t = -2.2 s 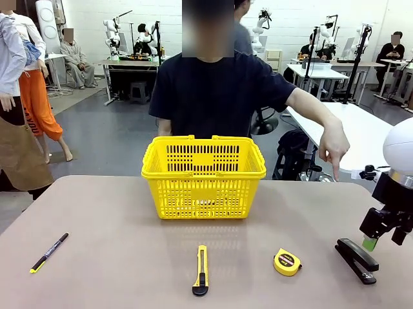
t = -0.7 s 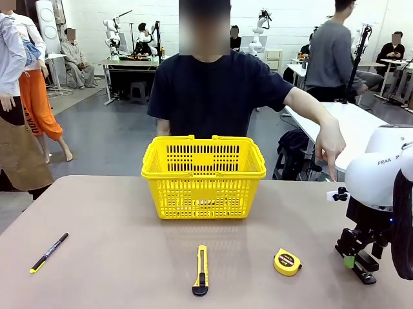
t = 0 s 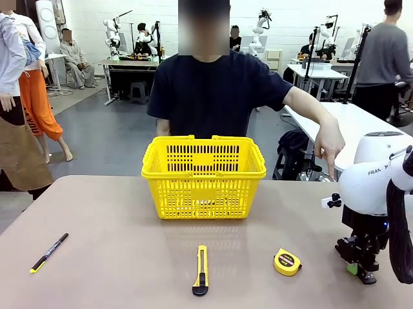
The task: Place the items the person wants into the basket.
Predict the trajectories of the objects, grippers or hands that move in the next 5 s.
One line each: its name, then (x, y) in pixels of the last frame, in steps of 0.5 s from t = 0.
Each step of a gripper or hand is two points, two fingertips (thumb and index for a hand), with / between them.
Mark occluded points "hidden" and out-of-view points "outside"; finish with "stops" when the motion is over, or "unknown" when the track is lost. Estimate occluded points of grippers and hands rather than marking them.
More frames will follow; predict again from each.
black stapler: (357, 261) (359, 254) (368, 240) (375, 222) (376, 196) (367, 192) (320, 177) (276, 163) (247, 157) (223, 152) (221, 149)
human hand (as seen in the image) on the right: (319, 158)/(332, 178) (318, 154)/(331, 172) (317, 144)/(327, 155) (304, 143)/(312, 149) (259, 171)/(267, 179) outside outside outside outside outside outside
robot's right gripper: (370, 264)/(352, 271) (365, 267)/(355, 270) (367, 260)/(356, 263) (387, 228)/(375, 230) (387, 204)/(373, 206) (388, 204)/(374, 205) (378, 199)/(365, 201) (270, 168)/(260, 173) (234, 165)/(226, 171) (232, 154)/(224, 160) (231, 152)/(222, 158)

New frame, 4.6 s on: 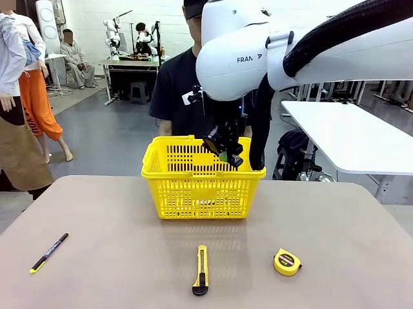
black stapler: (223, 153) (221, 148) (219, 144) (223, 154) (223, 171) (226, 188) (228, 198) stops
robot's right gripper: (232, 154)/(224, 160) (230, 152)/(222, 159) (228, 148)/(221, 153) (232, 153)/(226, 158) (231, 175)/(225, 180) (233, 171)/(223, 179) (235, 167)/(220, 178) (235, 164)/(220, 176) (268, 137)/(248, 149) (355, 167)/(325, 176) (361, 171)/(329, 176)

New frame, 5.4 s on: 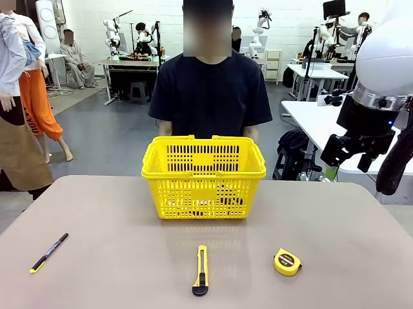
human hand (as seen in the image) on the right: outside outside outside outside outside outside (271, 104)/(285, 104) (283, 143)/(292, 150) (287, 168)/(294, 182) (282, 169)/(289, 186) (277, 169)/(284, 189)
robot's right gripper: (361, 171)/(330, 177) (365, 168)/(336, 173) outside outside outside outside outside outside outside outside outside

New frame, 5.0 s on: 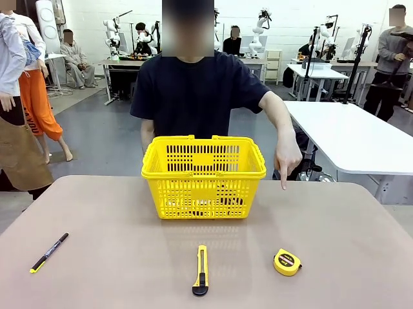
human hand (as seen in the image) on the right: (277, 169)/(284, 189) (277, 167)/(285, 186) (283, 164)/(290, 183) (286, 166)/(294, 185) (288, 169)/(297, 188) (288, 169)/(295, 189) (286, 169)/(294, 189) (286, 169)/(293, 189) (285, 168)/(292, 189) outside (273, 158)/(281, 171)
robot's right gripper: outside (381, 181)/(377, 187) (355, 215)/(343, 222) (353, 215)/(341, 221) (345, 216)/(332, 224) (324, 236)/(304, 248) (313, 258)/(293, 274) (308, 263)/(288, 281) (301, 262)/(282, 280) (297, 257)/(278, 274) (296, 255)/(277, 273)

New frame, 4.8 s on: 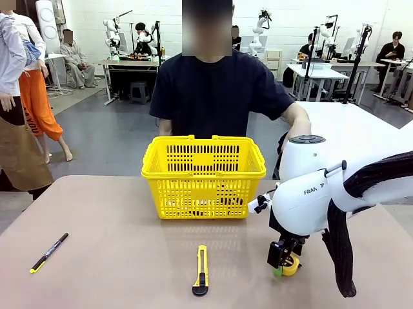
yellow tape measure: (286, 263) (287, 263) (289, 260) (302, 223) (310, 194) (313, 178) (314, 171) (236, 155) (219, 156) (214, 165) (211, 177)
human hand (as seen in the image) on the right: (282, 151)/(290, 169) (261, 167)/(267, 174) outside outside outside outside outside outside outside outside outside
robot's right gripper: (296, 255)/(277, 273) (293, 259)/(278, 274) (291, 259)/(281, 269) (296, 239)/(283, 251) (317, 174)/(298, 182) (318, 171)/(297, 178) (317, 170)/(296, 177) (245, 157)/(227, 165) (219, 155)/(204, 164) (220, 165)/(207, 175) (228, 170)/(210, 183)

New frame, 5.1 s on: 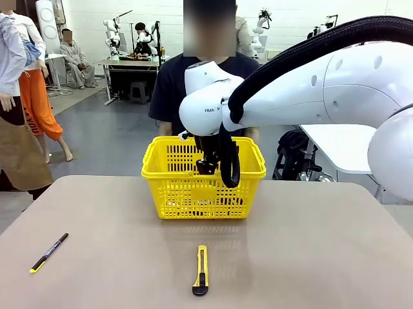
yellow tape measure: (210, 179) (199, 202) (197, 207) stops
robot's right gripper: (228, 171)/(211, 184) (225, 169)/(207, 183) (223, 167)/(204, 181) (239, 142)/(212, 154) (332, 162)/(303, 178) (339, 169)/(311, 181) (339, 166)/(312, 180) (363, 162)/(342, 175) outside outside outside

